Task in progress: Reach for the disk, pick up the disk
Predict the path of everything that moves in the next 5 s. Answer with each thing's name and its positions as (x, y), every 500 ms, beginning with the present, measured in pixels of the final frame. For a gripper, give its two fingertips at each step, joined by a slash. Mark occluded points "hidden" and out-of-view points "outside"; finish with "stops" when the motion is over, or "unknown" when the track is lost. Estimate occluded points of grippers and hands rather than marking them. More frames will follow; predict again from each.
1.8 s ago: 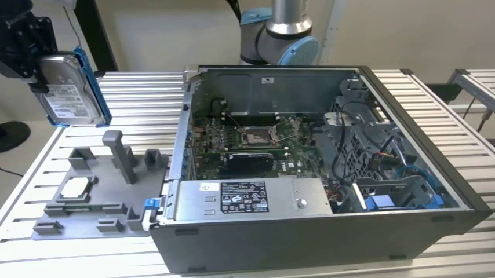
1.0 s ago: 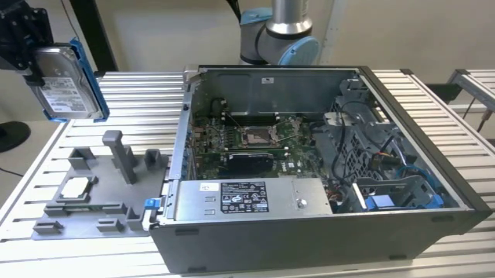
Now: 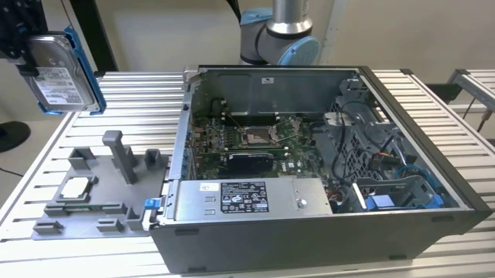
hard disk in blue caddy: (59, 72) (56, 66) (52, 60) (49, 54) (46, 48) (42, 43) (39, 37) (35, 31) (32, 24) (28, 18) (25, 12)
black robot gripper: (29, 74)/(34, 68) (25, 68)/(30, 62) (21, 62)/(27, 56) (17, 56)/(23, 50) (13, 50)/(19, 45) (10, 44)/(16, 39) (6, 38)/(13, 33) (3, 32)/(10, 27) (1, 26)/(6, 21) (0, 22)/(4, 17) outside

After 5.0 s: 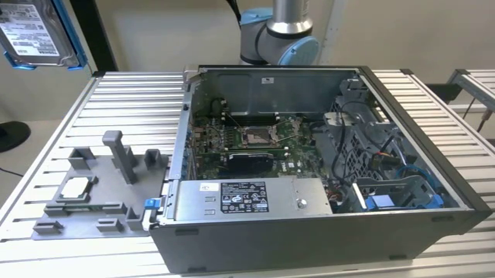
hard disk in blue caddy: (25, 12) (27, 12) (33, 12) (43, 12) (53, 12) (63, 12) (73, 12) (83, 12) (93, 12) (104, 12) (115, 12)
black robot gripper: outside outside (4, 13)/(8, 9) (13, 13)/(18, 9) (23, 13)/(29, 9) (33, 13)/(39, 9) (44, 13)/(49, 9) (55, 13)/(60, 9) (66, 13)/(70, 9) (77, 13)/(82, 9) (89, 13)/(93, 9)

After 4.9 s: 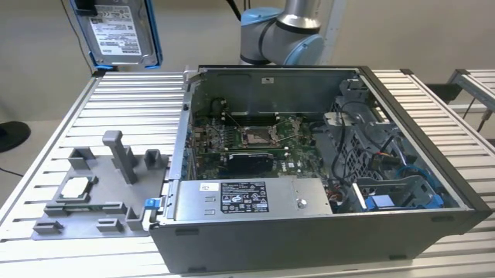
hard disk in blue caddy: (113, 12) (124, 12) (134, 12) (145, 12) (156, 12) (164, 12) (173, 12) (181, 12) (192, 13) (203, 13) (214, 13)
black robot gripper: (87, 13)/(91, 9) (98, 13)/(102, 9) (109, 13)/(113, 9) (121, 14)/(124, 9) (132, 14)/(135, 9) (141, 14)/(144, 9) (150, 14)/(153, 9) (158, 14)/(161, 9) (169, 14)/(171, 9) (181, 14)/(183, 10) (193, 15)/(194, 10)

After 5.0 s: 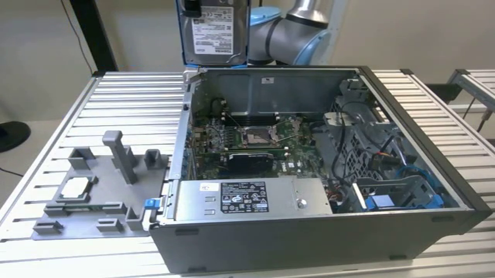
hard disk in blue caddy: (214, 13) (226, 13) (240, 13) (255, 13) (268, 13) (280, 13) (291, 14) (304, 14) (315, 14) (325, 14) (336, 14)
black robot gripper: (193, 15)/(194, 10) (205, 15)/(206, 10) (220, 15)/(220, 10) (236, 15)/(236, 10) (249, 15)/(249, 10) (262, 15)/(261, 11) (274, 15)/(272, 11) (287, 15)/(286, 11) (299, 15)/(297, 11) (309, 16)/(307, 11) (322, 16)/(319, 11)

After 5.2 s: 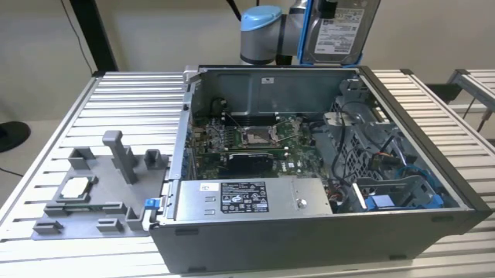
hard disk in blue caddy: (341, 14) (351, 14) (361, 15) (362, 15) (363, 15) (364, 15) (365, 16) (368, 17) (371, 20) (375, 23) (380, 26)
black robot gripper: (326, 16)/(324, 12) (337, 16)/(335, 12) (348, 16)/(345, 12) (349, 16)/(346, 12) (350, 17)/(347, 12) (350, 17)/(347, 12) (351, 17)/(348, 13) (353, 19)/(350, 14) (356, 22)/(353, 17) (360, 25)/(356, 20) (363, 29)/(360, 23)

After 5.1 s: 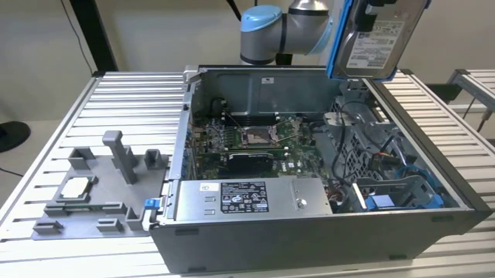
hard disk in blue caddy: (381, 27) (385, 31) (390, 35) (395, 39) (401, 44) (407, 49) (413, 54) (420, 60) (427, 67) (434, 74) (441, 81)
black robot gripper: (364, 29)/(360, 24) (368, 33)/(364, 28) (372, 37)/(368, 32) (376, 41)/(372, 36) (382, 47)/(377, 41) (387, 52)/(382, 46) (393, 57)/(387, 50) (399, 64)/(393, 57) (405, 71)/(399, 64) (412, 79)/(406, 71) (418, 87)/(412, 78)

